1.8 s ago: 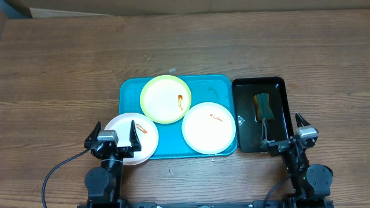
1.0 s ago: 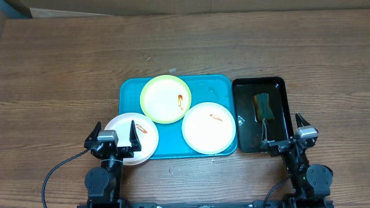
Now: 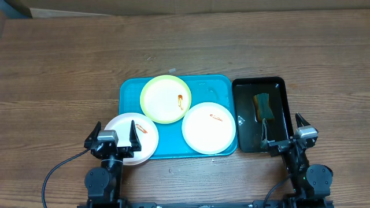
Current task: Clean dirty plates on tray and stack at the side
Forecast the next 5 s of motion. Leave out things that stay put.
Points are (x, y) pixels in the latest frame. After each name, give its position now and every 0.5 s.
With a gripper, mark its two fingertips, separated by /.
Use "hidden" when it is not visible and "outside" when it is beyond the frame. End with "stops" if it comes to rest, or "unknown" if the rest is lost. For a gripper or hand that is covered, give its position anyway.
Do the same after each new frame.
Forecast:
robot's right gripper: (265, 120)/(295, 115) (265, 120)/(295, 115) (265, 120)/(295, 115) (265, 120)/(295, 115) (265, 120)/(295, 115) (265, 120)/(295, 115) (265, 120)/(295, 115) (265, 120)/(295, 115) (265, 121)/(294, 117) (272, 93)/(305, 92) (271, 75)/(304, 77)

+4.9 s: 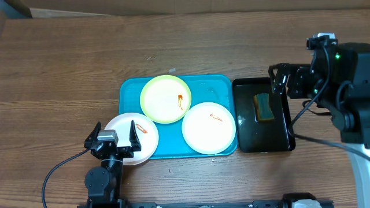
robot's left gripper: (101, 123)/(132, 121) (100, 121)/(132, 121) (114, 122)/(146, 128) (151, 112)/(172, 110) (170, 129)/(180, 127) (179, 131)/(190, 131) (173, 132)/(186, 131) (174, 133)/(186, 132) (176, 131)/(185, 131) stops
robot's right gripper: (270, 71)/(303, 71) (262, 85)/(291, 90) (259, 89)/(287, 94) (258, 90)/(282, 95) (256, 91)/(279, 96) (252, 106)/(273, 111) (255, 121)/(270, 124) (256, 109)/(273, 113) stops

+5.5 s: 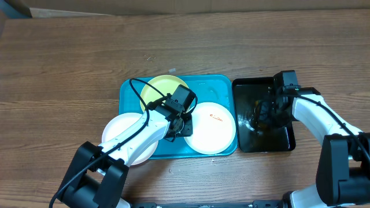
robot's right gripper: (264, 121)/(265, 121) (255, 108)/(274, 112) (261, 113)/(266, 114) (253, 109)/(270, 113) (253, 108)/(270, 112) (255, 106)/(267, 109) (254, 108)/(271, 112) (252, 112)/(267, 115) (260, 119)/(261, 119) (265, 112)/(265, 112) (260, 114)/(261, 114)

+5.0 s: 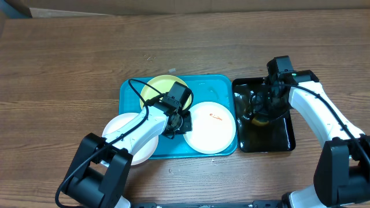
green and yellow sponge: (261, 114) (250, 120) (222, 123) (221, 116) (219, 117) (212, 117) (210, 118) (244, 106) (263, 107) (262, 114) (262, 114)
robot's right gripper: (260, 114)/(261, 114) (246, 120)/(246, 120) (220, 121)/(220, 121) (226, 112)/(226, 112) (222, 115)/(222, 115) (212, 121)/(212, 121) (209, 137)/(209, 137) (244, 98)/(244, 98) (259, 109)/(259, 109) (249, 109)/(268, 111) (251, 109)/(269, 112)

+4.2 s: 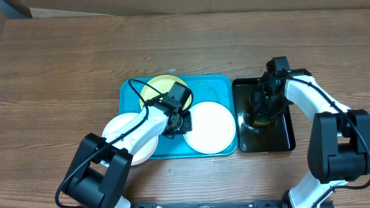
white plate: (209, 128) (209, 128) (209, 128) (209, 128) (209, 128) (209, 128) (209, 128) (209, 126) (205, 118) (221, 90) (252, 95)
robot's left gripper: (182, 128)/(184, 128) (180, 129)/(186, 128) (180, 129)/(186, 128) (180, 129)/(187, 128) (182, 128)/(184, 128) (181, 129)/(185, 129) (182, 129)/(183, 129) (184, 125)/(184, 125) (179, 113)/(179, 113) (194, 83)/(194, 83) (229, 86)/(229, 86)
robot's right gripper: (254, 112)/(264, 113) (247, 108)/(268, 110) (258, 111)/(263, 112) (261, 121)/(263, 122) (259, 110)/(262, 110) (254, 90)/(272, 94) (281, 81)/(305, 93) (288, 80)/(311, 94) stops

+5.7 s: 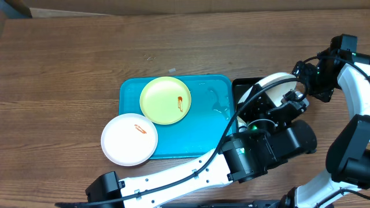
white plate: (268, 98) (261, 95) (198, 64) (96, 71) (77, 91) (80, 90) stops
yellow-green plate: (165, 101) (165, 101) (165, 101) (165, 101) (165, 101) (165, 101) (165, 101) (165, 101) (166, 101) (173, 100) (193, 99)
robot's left gripper: (256, 84)/(257, 84) (243, 83)/(243, 83) (166, 60)/(166, 60) (51, 85)/(51, 85) (58, 108)/(64, 100) (89, 86)/(97, 77) (133, 91)/(145, 87) (134, 95)/(144, 92) (136, 98)/(144, 96) (147, 104)/(154, 102) (168, 109)/(177, 108)

